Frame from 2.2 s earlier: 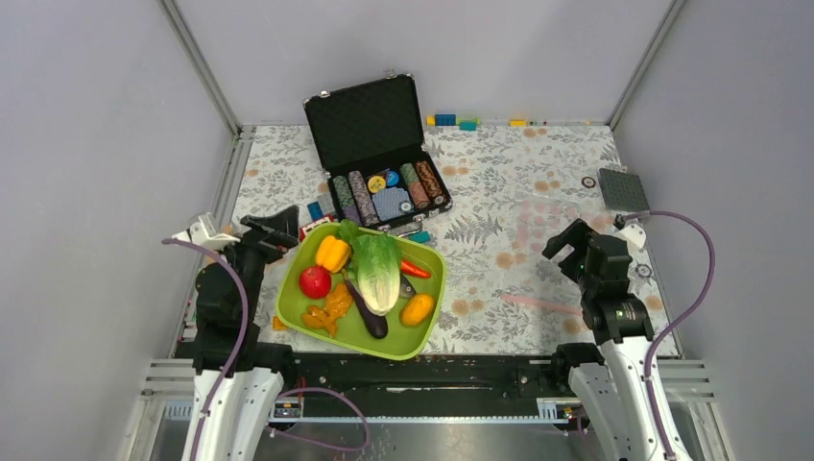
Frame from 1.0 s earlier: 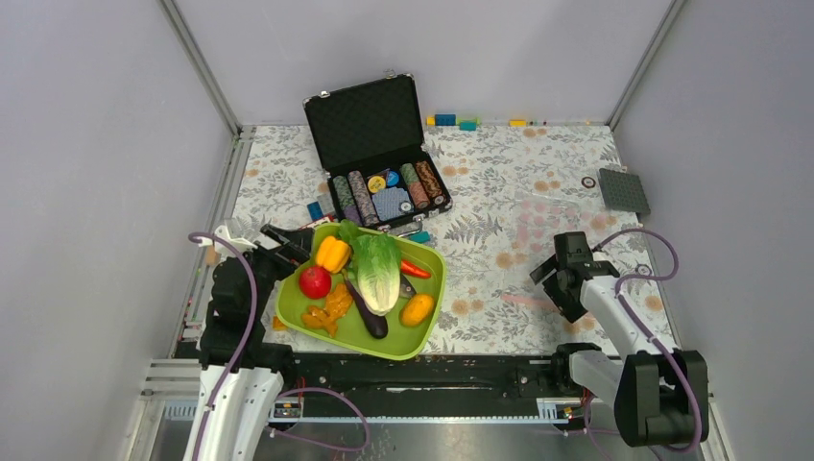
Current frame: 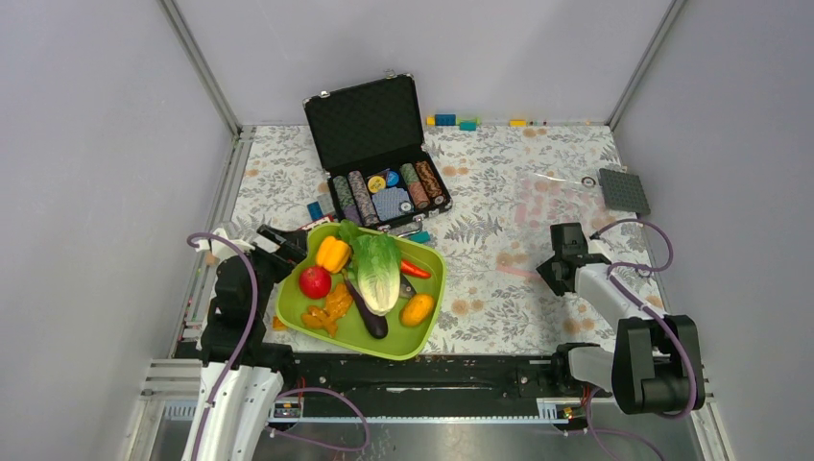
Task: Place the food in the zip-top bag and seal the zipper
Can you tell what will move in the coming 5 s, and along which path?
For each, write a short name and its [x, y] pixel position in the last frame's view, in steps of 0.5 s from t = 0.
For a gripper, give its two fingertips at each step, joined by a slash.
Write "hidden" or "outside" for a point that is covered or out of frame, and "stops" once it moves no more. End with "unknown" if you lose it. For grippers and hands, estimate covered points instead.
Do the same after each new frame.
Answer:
clear zip-top bag: [551, 228] [550, 228] [544, 226] [545, 226] [532, 241] [513, 259] [504, 269] [503, 271] [499, 277] [493, 284] [491, 289]
robot's left gripper: [279, 252]/[304, 231] [277, 255]/[302, 233] [277, 256]/[302, 233] [281, 255]/[306, 233] [362, 248]/[386, 252] [460, 251]/[490, 278] [487, 264]/[511, 288] [496, 284]/[507, 295] [499, 295]/[500, 295] [490, 296]/[491, 296] [492, 300]/[493, 301]
robot's right gripper: [546, 275]/[553, 284] [548, 275]/[553, 281] [549, 271]/[553, 275] [555, 263]/[555, 263] [541, 258]/[541, 258] [519, 268]/[519, 268] [514, 276]/[514, 276] [510, 279]/[510, 279] [510, 268]/[530, 274] [523, 264]/[553, 274] [513, 267]/[538, 277]

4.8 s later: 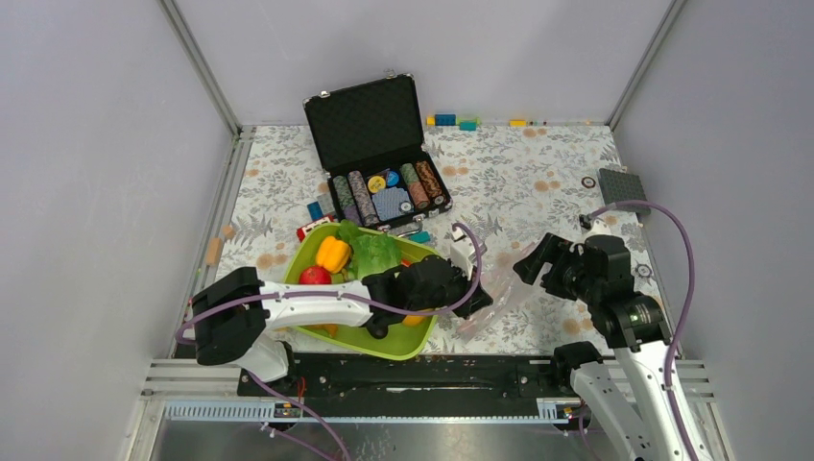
clear zip-top bag: [492, 287] [490, 292] [490, 295] [490, 295] [497, 287] [501, 275] [504, 272] [498, 273] [493, 274] stops
robot's left gripper: [492, 300]/[492, 300] [494, 303]/[495, 303] [501, 302]/[502, 302] [488, 290]/[517, 312] [491, 259]/[526, 280] [487, 242]/[524, 264] [482, 245]/[520, 267] [481, 239]/[520, 261] [469, 235]/[509, 254] [461, 229]/[502, 245] [490, 248]/[494, 250]
robot's right gripper: [515, 266]/[542, 276] [509, 268]/[531, 278] [512, 264]/[529, 272] [518, 274]/[518, 274] [525, 255]/[525, 255] [525, 238]/[525, 238] [522, 238]/[522, 238] [518, 240]/[518, 240] [517, 241]/[517, 241] [514, 248]/[514, 248] [514, 248]/[514, 248]

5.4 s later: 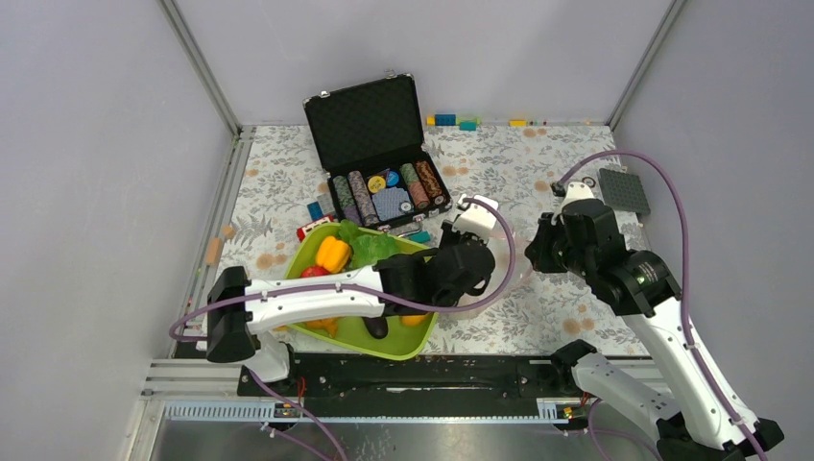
clear zip-top bag: [490, 271] [477, 264] [508, 245] [521, 265] [575, 271] [609, 243] [536, 273] [528, 279] [528, 279] [507, 279] [485, 271]
robot's left gripper: [467, 229]/[468, 229] [459, 225]/[460, 225] [462, 217]/[475, 221] [462, 250]/[494, 272] [406, 254]/[441, 269] [364, 253]/[401, 257] [403, 265]/[439, 270] [452, 256]/[487, 261] [470, 259]/[497, 262] [467, 263]/[468, 263] [444, 251]/[444, 251]
robot's right gripper: [529, 250]/[529, 250] [511, 252]/[521, 253] [555, 241]/[555, 241] [530, 250]/[530, 250] [572, 223]/[572, 223] [578, 203]/[578, 203] [496, 242]/[496, 242] [496, 250]/[496, 250] [493, 249]/[493, 249] [502, 256]/[502, 256] [527, 246]/[529, 246]

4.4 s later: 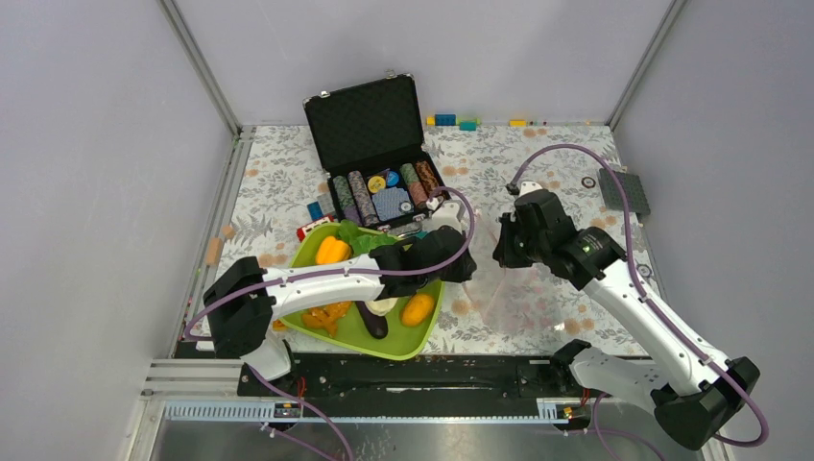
clear zip-top bag: [510, 280] [487, 270] [472, 276] [460, 282] [469, 272] [487, 248] [520, 272] [523, 282] stops
robot's left gripper: [472, 264]/[474, 264] [446, 252]/[446, 252] [431, 261]/[432, 260] [429, 263]/[430, 263] [427, 263]/[427, 263] [452, 253]/[453, 253] [460, 276]/[481, 281] [432, 267]/[464, 274] [343, 258]/[378, 248] [387, 271]/[420, 275] [407, 294]/[429, 299]
robot's right gripper: [496, 255]/[496, 255] [528, 246]/[529, 246] [503, 266]/[512, 265] [478, 284]/[492, 284] [494, 283]/[494, 283] [533, 248]/[533, 248] [519, 273]/[519, 273] [508, 273]/[508, 273] stops

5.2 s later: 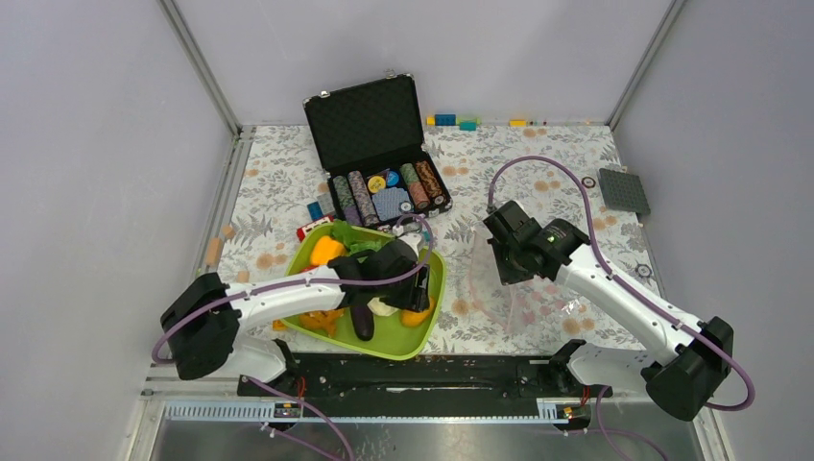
clear zip-top bag: [521, 283] [522, 283] [522, 282] [518, 280] [508, 279] stops
orange mango: [417, 309] [420, 310] [432, 296] [454, 274] [486, 263] [487, 270] [509, 292] [509, 284] [510, 284] stops
robot's left gripper: [408, 299]/[427, 304] [412, 303]/[429, 309] [414, 292]/[430, 296] [447, 268]/[461, 274] [475, 257]/[489, 262] [462, 258]/[495, 268] [421, 244]/[457, 251] [292, 274]/[326, 252] [292, 285]/[325, 264] [297, 290]/[328, 272] [301, 285]/[326, 271]

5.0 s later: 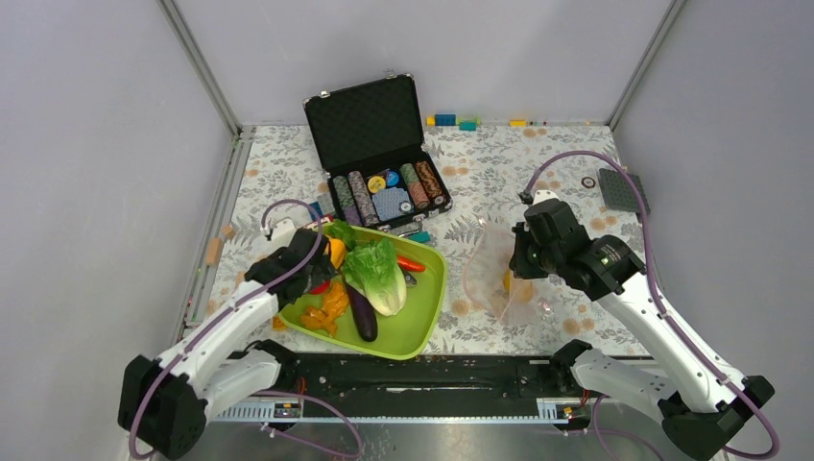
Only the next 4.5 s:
clear zip-top bag: [504, 275] [502, 277] [500, 278] [499, 280] [492, 278] stops
orange mango: [516, 285] [511, 289] [506, 294] [501, 298] [496, 294] [491, 287] stops
red tomato: [317, 281] [372, 275] [427, 269] [482, 263] [485, 281] [488, 297] stops
robot's left gripper: [300, 284]/[325, 270] [338, 246]/[360, 239] [467, 259]/[483, 278] [471, 257]/[492, 271] [460, 250]/[492, 268] [390, 232]/[426, 239] [296, 254]/[330, 236] [302, 257]/[336, 245] [310, 259]/[341, 251] [315, 259]/[341, 253]
robot's right gripper: [512, 264]/[512, 264] [512, 266]/[512, 266] [506, 270]/[506, 270] stops

